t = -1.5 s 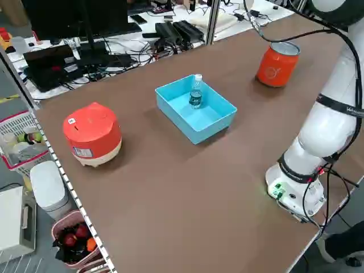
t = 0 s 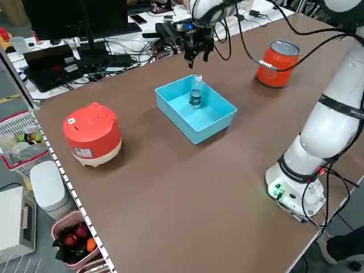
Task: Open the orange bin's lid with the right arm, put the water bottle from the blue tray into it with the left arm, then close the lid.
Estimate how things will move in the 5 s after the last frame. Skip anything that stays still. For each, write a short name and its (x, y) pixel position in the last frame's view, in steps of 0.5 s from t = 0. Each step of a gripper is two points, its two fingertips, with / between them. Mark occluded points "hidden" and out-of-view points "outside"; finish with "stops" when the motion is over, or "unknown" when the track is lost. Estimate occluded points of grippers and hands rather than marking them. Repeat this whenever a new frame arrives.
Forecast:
clear water bottle: (196, 92) (196, 92) (196, 92) (195, 87) (194, 77) (206, 62) (223, 44) (247, 34) (276, 28) (283, 35) hidden
orange bin's round gray lid: (285, 48) (285, 48) (285, 48) (285, 48) (285, 48) (286, 47) (288, 45) (290, 43) (291, 41) stops
left gripper: (191, 68)/(206, 61) (191, 75)/(204, 69) (192, 81)/(202, 77) (192, 78)/(201, 74) (192, 67)/(200, 64) (206, 50)/(213, 46) (223, 31)/(230, 27) (247, 20)/(254, 17) (276, 15)/(283, 12) (282, 22)/(289, 19) (280, 24)/(287, 20)
right gripper: outside outside (289, 35)/(292, 34) (285, 39)/(288, 38) (278, 46)/(282, 45) (277, 44)/(281, 43) (277, 38)/(281, 39) outside outside outside outside

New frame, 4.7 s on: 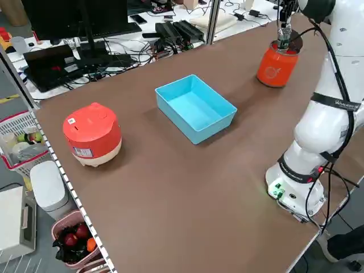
orange bin's round gray lid: (292, 40) (291, 40) (291, 39) (291, 39) (289, 41) (288, 43) (285, 46) stops
left gripper: (283, 27)/(289, 23) (278, 23)/(286, 18) (261, 21)/(271, 15) (228, 22)/(239, 15) (210, 24)/(223, 18) (196, 27)/(213, 21) (191, 28)/(208, 22) (193, 25)/(211, 20) (197, 22)/(214, 17) stops
right gripper: outside outside outside outside outside (287, 37)/(290, 37) (282, 45)/(286, 44) outside outside outside outside

